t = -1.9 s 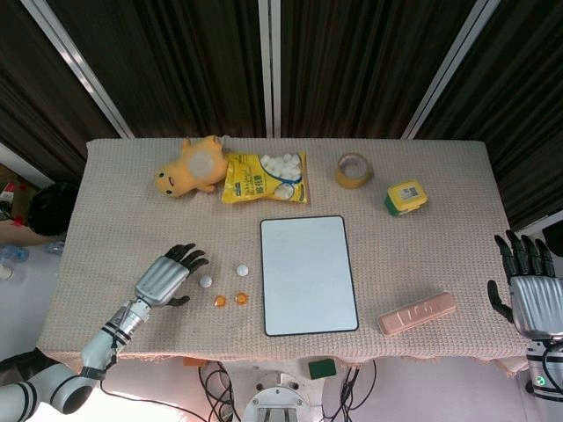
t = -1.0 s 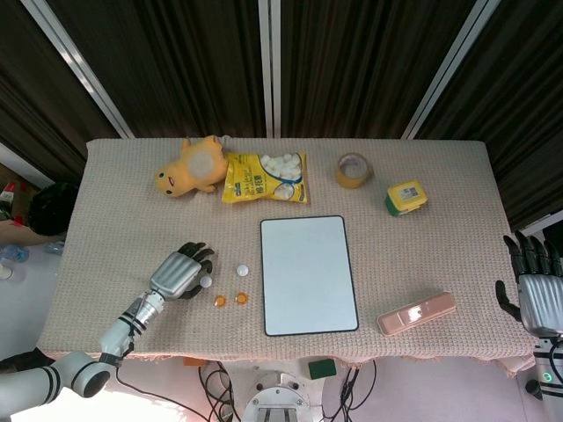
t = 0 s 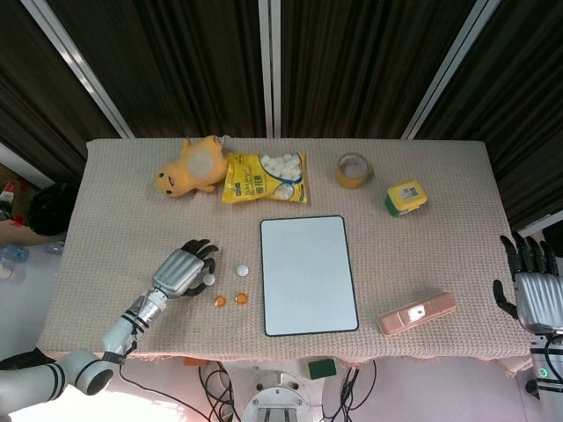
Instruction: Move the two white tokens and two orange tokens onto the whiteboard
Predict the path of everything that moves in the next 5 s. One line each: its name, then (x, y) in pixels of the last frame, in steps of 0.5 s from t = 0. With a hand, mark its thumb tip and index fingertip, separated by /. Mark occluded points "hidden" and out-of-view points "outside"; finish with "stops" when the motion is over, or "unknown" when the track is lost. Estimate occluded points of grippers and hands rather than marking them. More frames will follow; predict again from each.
white round token: (208, 280) (241, 268) (291, 257) (299, 254) stops
white round token: (242, 270) (242, 270) hidden hidden (242, 270) (242, 270) (242, 270) (242, 270) (242, 270) (250, 267) (268, 262)
left robot hand: (206, 285)/(211, 273) (238, 273)/(245, 262) (288, 261)/(295, 250) (288, 259)/(304, 239) (259, 260)/(274, 239) (233, 270)/(244, 252) (234, 277)/(242, 262) (239, 276)/(246, 265) (240, 276)/(246, 265) (248, 274)/(254, 262) (265, 268)/(272, 256)
right robot hand: (496, 280)/(501, 236) (501, 280)/(507, 236) (511, 280)/(520, 236) (510, 279)/(519, 235) (505, 279)/(513, 235) (500, 279)/(506, 235) (499, 280)/(505, 236) (500, 280)/(506, 236) (501, 279)/(507, 235) (502, 279)/(508, 235) (506, 279)/(513, 235)

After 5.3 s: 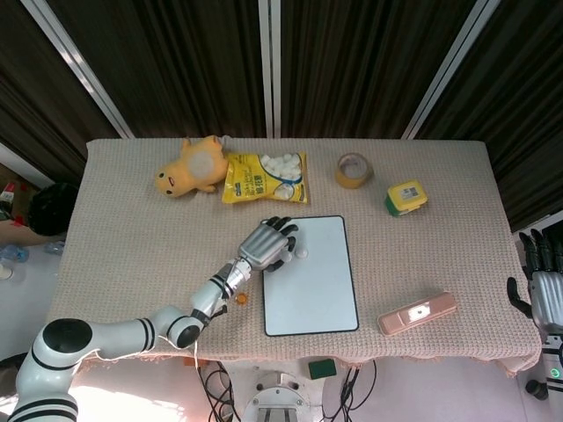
left robot hand: (282, 262)/(289, 251) (283, 259)/(290, 248) (284, 260)/(291, 248) (286, 260)/(292, 248) (285, 259)/(292, 248) (285, 260)/(292, 249) (287, 260)/(297, 245) (277, 258)/(291, 238) (224, 269)/(237, 246) (203, 300)/(215, 277) (207, 312)/(218, 291)

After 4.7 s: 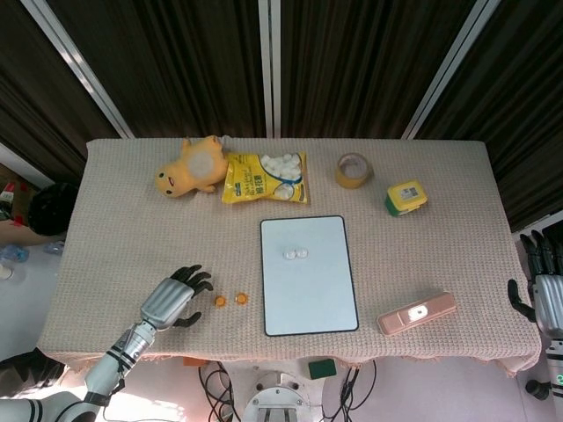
orange round token: (220, 301) (220, 301) (220, 301) (220, 302) (220, 304) (220, 304) (222, 301) (251, 288) (299, 278) (306, 277) (310, 277)
left robot hand: (200, 313)/(212, 290) (212, 311)/(222, 291) (214, 309)/(222, 293) (215, 308)/(221, 295) (216, 308)/(221, 297) (217, 311)/(225, 297) (219, 308)/(226, 296) (248, 295)/(256, 282) (294, 284)/(303, 271) (292, 282)/(306, 263) (271, 286)/(286, 268)
right robot hand: (512, 280)/(521, 235) (512, 280)/(521, 234) (512, 280)/(521, 235) (513, 280)/(522, 235) (512, 280)/(521, 235) (512, 280)/(521, 236) (513, 280)/(521, 236) (520, 278)/(531, 234) (542, 275)/(557, 232) (541, 276)/(555, 232) (537, 276)/(551, 231)

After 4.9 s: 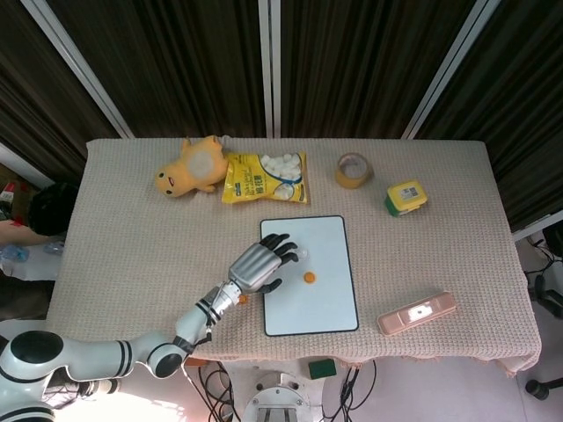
orange round token: (241, 298) (241, 298) (241, 298) (241, 298) (241, 298) (242, 298) (249, 296) (276, 290) (295, 282) stops
left robot hand: (281, 280)/(297, 261) (232, 309)/(243, 294) (231, 306)/(241, 291) (235, 306)/(244, 292) (238, 306)/(247, 293) (238, 305)/(246, 293) (245, 302)/(253, 291) (273, 295)/(282, 285) (292, 288)/(300, 277) stops
right robot hand: (539, 276)/(552, 231) (529, 273)/(544, 229) (529, 273)/(544, 229) (529, 274)/(544, 230) (529, 274)/(544, 230) (528, 275)/(543, 230) (527, 273)/(541, 230) (530, 271)/(543, 230) outside (545, 274)/(560, 232) (544, 274)/(559, 232)

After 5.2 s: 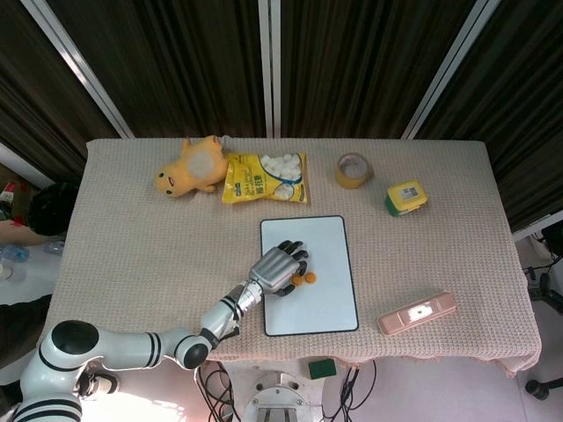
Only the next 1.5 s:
left robot hand: (294, 286)/(302, 274) (294, 287)/(303, 276) (292, 282)/(303, 268) (193, 275)/(194, 242)

